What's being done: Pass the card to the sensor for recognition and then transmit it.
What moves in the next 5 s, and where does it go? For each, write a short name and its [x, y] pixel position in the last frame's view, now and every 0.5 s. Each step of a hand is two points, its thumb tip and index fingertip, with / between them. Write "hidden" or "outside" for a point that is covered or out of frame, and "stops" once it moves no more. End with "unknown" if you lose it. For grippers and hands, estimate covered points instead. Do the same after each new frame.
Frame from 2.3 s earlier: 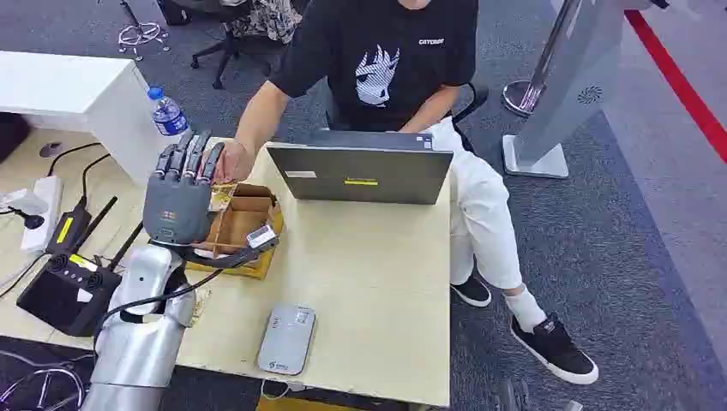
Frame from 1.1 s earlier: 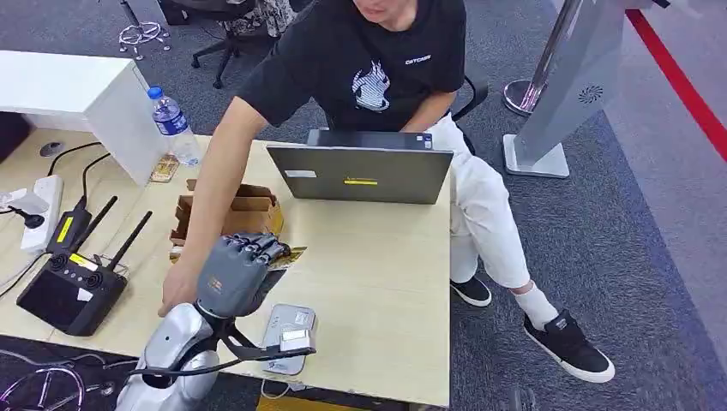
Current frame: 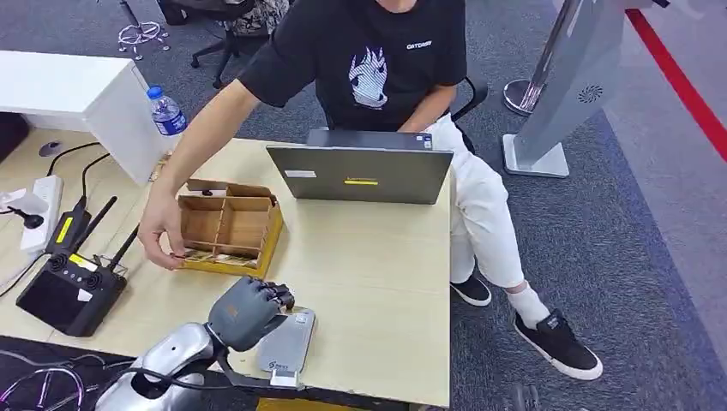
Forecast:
yellow printed card: [283, 311] [281, 321] [277, 322] [267, 321] [270, 300] [282, 234] [254, 201] [227, 169] [331, 136] [393, 126] [392, 127]
left robot hand: [284, 317]/[292, 302] [273, 325]/[278, 310] [268, 326]/[273, 312] [261, 325]/[267, 311] [269, 307]/[275, 292] [281, 243]/[283, 228] [251, 213]/[251, 199] [222, 183]/[220, 169] [243, 202]/[236, 154] [302, 261]/[312, 207] [283, 280]/[306, 232]
right robot hand: [536, 389]/[523, 386] [532, 384]/[518, 380] [529, 383]/[515, 380] [528, 380]/[513, 378] [528, 381]/[513, 378] [527, 384]/[512, 380] [523, 379]/[508, 376] [519, 374]/[503, 372] [519, 374]/[504, 372] [524, 379]/[508, 377] [527, 384]/[512, 380]
human hand on the left: [181, 252]/[177, 266] [303, 121]/[298, 128] [383, 129]/[382, 144] [382, 129]/[381, 144] [384, 128]/[382, 143] [351, 118]/[359, 118] [293, 131]/[293, 135] [234, 144]/[228, 151] [330, 128]/[328, 144] [392, 124]/[394, 143] [387, 125]/[389, 145]

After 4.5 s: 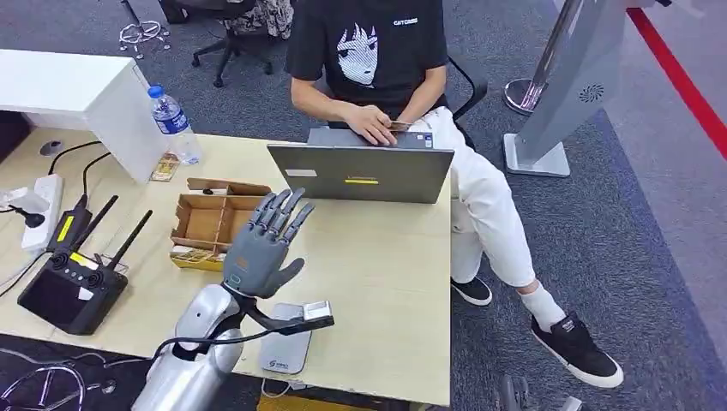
yellow printed card: [393, 126] [392, 127] [392, 127] [315, 151] [268, 166] stops
yellow printed card: hidden hidden hidden hidden hidden hidden [228, 255] [200, 199] [182, 169] [212, 159] [236, 156]
left robot hand: [302, 261]/[312, 207] [283, 280]/[306, 232] [252, 274]/[268, 223] [243, 278]/[258, 226] [237, 279]/[250, 232] [234, 274]/[243, 246] [231, 262]/[236, 248] [208, 205]/[204, 191] [185, 179]/[182, 165] [140, 192]/[76, 166] [110, 204]/[0, 170]
human hand on the left: [392, 124]/[394, 143] [387, 125]/[389, 145] [386, 125]/[389, 145] [307, 145]/[300, 158] [261, 157]/[247, 167] [261, 157]/[248, 170] [262, 158]/[251, 170] [220, 176]/[199, 168] [189, 162]/[175, 162] [206, 155]/[197, 159] [223, 152]/[216, 159]

